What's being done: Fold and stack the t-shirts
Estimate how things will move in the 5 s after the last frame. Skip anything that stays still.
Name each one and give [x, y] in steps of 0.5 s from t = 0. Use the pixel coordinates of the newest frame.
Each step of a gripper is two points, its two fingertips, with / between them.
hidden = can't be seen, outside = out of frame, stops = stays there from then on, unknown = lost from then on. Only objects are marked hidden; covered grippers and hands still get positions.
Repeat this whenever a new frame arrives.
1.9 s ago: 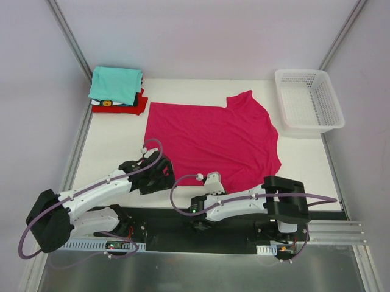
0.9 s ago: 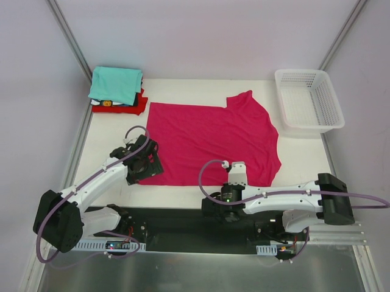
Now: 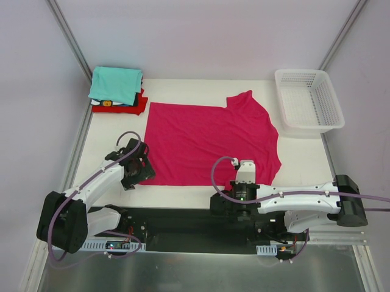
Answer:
magenta t-shirt: [213, 145] [213, 145] [213, 145] [213, 145] [213, 145] [212, 145] [212, 145] [211, 144] [210, 143] [210, 139] [209, 138]
robot's left gripper: [134, 186]/[151, 178] [133, 187]/[147, 179] [136, 184]/[144, 180] [138, 184]/[141, 182] [141, 182]/[142, 181] [138, 172]/[139, 171] [131, 171]/[132, 171] [130, 171]/[130, 171] [130, 167]/[131, 167] [130, 157]/[131, 157] [129, 156]/[130, 156]
robot's right gripper: [243, 193]/[243, 193] [245, 192]/[245, 192] [245, 192]/[245, 192] [246, 192]/[246, 192] [249, 192]/[249, 192] [253, 191]/[253, 191] [258, 191]/[258, 191] [266, 186]/[266, 186] [267, 182]/[267, 182] [271, 170]/[271, 170] [270, 168]/[270, 168]

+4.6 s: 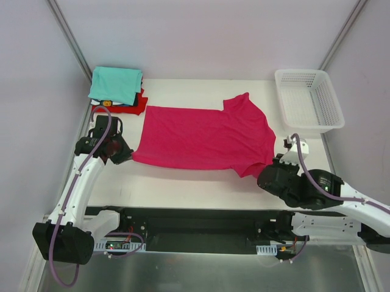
robot's left gripper: [130, 157]/[131, 157] [129, 155]/[130, 155] [130, 155]/[131, 155] [130, 155]/[130, 155] [128, 157]/[129, 157] [131, 153]/[132, 153] [133, 146]/[134, 146] [135, 139]/[136, 138] [138, 133]/[139, 133] [142, 131]/[142, 131] [145, 128]/[145, 128]
robot's right gripper: [270, 168]/[270, 168] [269, 168]/[269, 168] [269, 163]/[269, 163] [258, 173]/[258, 173] [253, 170]/[253, 170] [269, 162]/[269, 162] [271, 155]/[271, 155] [269, 147]/[269, 147] [271, 143]/[271, 143] [266, 142]/[266, 142] [264, 138]/[264, 138]

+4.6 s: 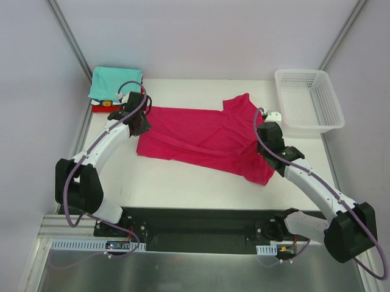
robot's left gripper: [142, 130]/[143, 130] [145, 127]/[146, 127] [144, 125]/[145, 125] [138, 129]/[154, 122] [139, 137]/[158, 130] [145, 158]/[164, 151] [146, 159]/[165, 152] [145, 160]/[164, 153] [140, 164]/[159, 157] [133, 167]/[152, 158] [136, 155]/[155, 146]
robot's right gripper: [265, 142]/[265, 142] [265, 137]/[265, 137] [265, 134]/[265, 134] [255, 130]/[266, 131] [250, 129]/[265, 131] [249, 155]/[262, 158] [245, 160]/[257, 163] [244, 167]/[256, 170] [245, 167]/[257, 170] [251, 166]/[263, 170] [252, 162]/[264, 166]

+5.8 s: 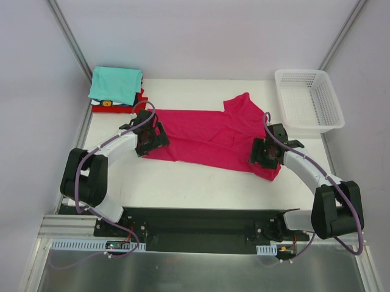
robot's left gripper: [149, 153]/[167, 145] [150, 155]/[168, 147] [150, 156]/[168, 148] [146, 159]/[163, 151] [143, 161]/[161, 152] [145, 151]/[163, 143] [153, 152]/[170, 144] [153, 156]/[170, 148] [147, 158]/[165, 150] [145, 160]/[163, 152] [142, 162]/[160, 155]
robot's right gripper: [249, 163]/[262, 166] [247, 163]/[260, 166] [240, 162]/[253, 166] [238, 164]/[252, 169] [243, 161]/[258, 166] [242, 162]/[258, 167] [242, 160]/[258, 166] [243, 157]/[261, 163] [245, 159]/[262, 165] [243, 158]/[259, 165] [243, 154]/[259, 161]

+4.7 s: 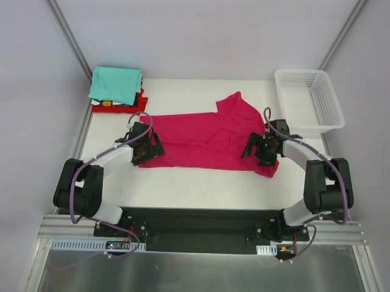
robot's left gripper: [143, 161]/[161, 154] [141, 162]/[159, 155] [140, 163]/[159, 155] [140, 163]/[158, 156] [132, 168]/[150, 159] stops
robot's right gripper: [242, 157]/[258, 164] [244, 149]/[261, 155] [247, 141]/[264, 148] [251, 149]/[269, 156] [251, 154]/[269, 160] [251, 155]/[263, 160] [257, 159]/[257, 159] [260, 159]/[260, 159] [267, 151]/[267, 151] [267, 149]/[267, 149] [262, 146]/[276, 152]

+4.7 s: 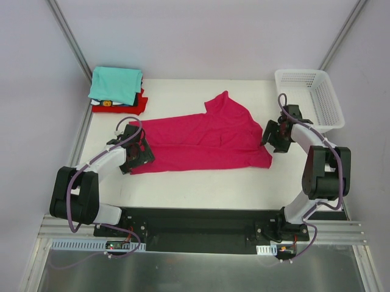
robot's left gripper: [131, 170]/[150, 161] [131, 170]/[150, 161] [131, 170]/[150, 161] [131, 170]/[150, 161] [131, 170]/[150, 161] [131, 170]/[150, 161] [131, 170]/[150, 161] [130, 168]/[149, 159] [137, 154]/[156, 144] [133, 144]/[151, 135] [133, 145]/[145, 138]
robot's right gripper: [261, 145]/[274, 150] [262, 153]/[275, 159] [260, 163]/[270, 168] [261, 160]/[270, 164] [264, 162]/[265, 163] [272, 162]/[272, 162] [270, 160]/[278, 164] [270, 147]/[285, 155] [265, 147]/[281, 155] [264, 151]/[280, 159] [263, 151]/[279, 159]

